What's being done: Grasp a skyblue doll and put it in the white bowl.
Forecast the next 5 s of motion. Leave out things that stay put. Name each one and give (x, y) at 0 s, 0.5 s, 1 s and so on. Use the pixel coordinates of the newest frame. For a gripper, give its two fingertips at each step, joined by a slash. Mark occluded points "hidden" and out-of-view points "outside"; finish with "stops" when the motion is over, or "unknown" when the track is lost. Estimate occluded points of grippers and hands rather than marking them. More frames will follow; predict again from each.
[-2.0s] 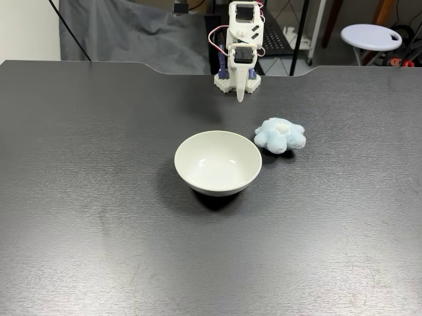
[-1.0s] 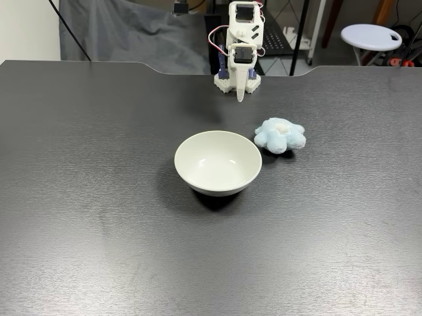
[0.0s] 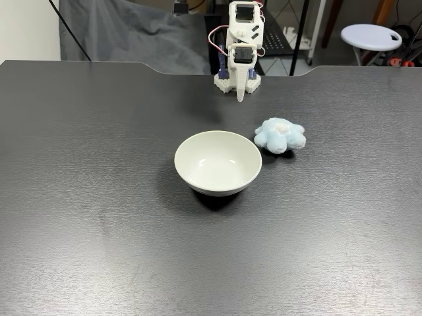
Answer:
gripper: (240, 102)/(240, 102) (241, 99)/(241, 99) (244, 62)/(244, 61) (244, 65)/(244, 65) (279, 80)/(279, 80) (277, 83)/(278, 84) (278, 81)/(322, 81) (278, 97)/(325, 102) (283, 113)/(333, 116) (259, 114)/(303, 124) (256, 110)/(300, 120)

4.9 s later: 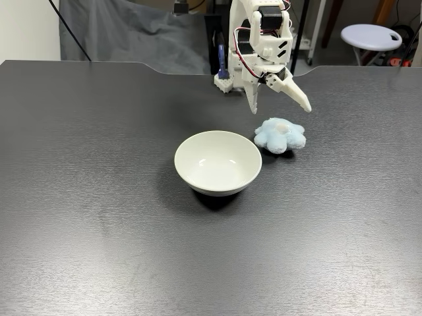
sky-blue plush doll: (280, 136) (280, 136) (280, 136) (280, 136) (279, 136) (274, 138) (273, 134) (269, 104) (234, 103) (219, 119) (228, 126)
gripper: (257, 111)/(301, 122) (256, 113)/(299, 126) (261, 117)/(306, 129) (257, 126)/(299, 141) (260, 140)/(302, 154) (257, 142)/(295, 155) (258, 145)/(265, 148) (272, 122)/(280, 123) (217, 109)/(218, 110) (195, 131)/(194, 131) (209, 144)/(210, 145)

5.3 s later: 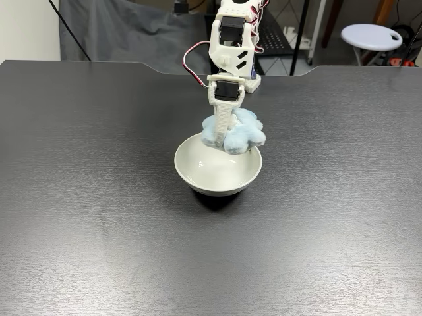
sky-blue plush doll: (233, 131) (240, 156) (229, 156) stops
gripper: (219, 146)/(220, 146) (220, 143)/(226, 146) (200, 133)/(198, 132) (220, 44)/(209, 20) (249, 8)/outside (246, 40)/(246, 40) (241, 102)/(241, 102) stops

